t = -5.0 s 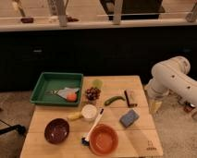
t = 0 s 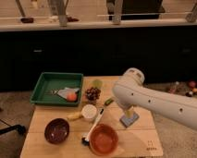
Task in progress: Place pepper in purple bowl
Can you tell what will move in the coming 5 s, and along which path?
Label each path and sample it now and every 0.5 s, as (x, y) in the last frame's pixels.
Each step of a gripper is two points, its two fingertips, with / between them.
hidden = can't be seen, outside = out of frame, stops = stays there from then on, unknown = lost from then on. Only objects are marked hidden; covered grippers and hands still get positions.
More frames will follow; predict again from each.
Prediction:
robot gripper: (129, 118)/(115, 98) (124, 113)/(112, 92) (123, 112)/(112, 92) (123, 111)/(112, 91) (122, 111)/(112, 91) (122, 110)/(112, 90) (121, 109)/(112, 89) (121, 109)/(112, 89) (120, 108)/(112, 88) (119, 107)/(112, 88) (119, 106)/(111, 87)

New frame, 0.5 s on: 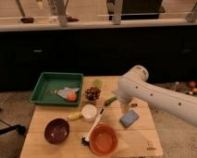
robot gripper: (124, 113)/(112, 92) (123, 112)/(112, 92) (123, 111)/(112, 91) (122, 111)/(112, 91) (122, 110)/(112, 90) (121, 109)/(112, 89) (121, 109)/(112, 89) (120, 108)/(112, 88) (119, 107)/(112, 88) stops

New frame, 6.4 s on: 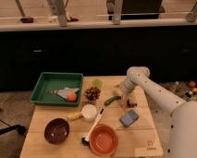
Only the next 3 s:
green pepper: (114, 100) (113, 98) (113, 97) (112, 96) (112, 95) (112, 94) (111, 93)
robot gripper: (123, 106)/(115, 86) (122, 104)/(114, 87) (120, 102)/(114, 87) (119, 101)/(113, 88) (117, 99)/(113, 88) (116, 97)/(112, 89) (114, 95)/(112, 89)

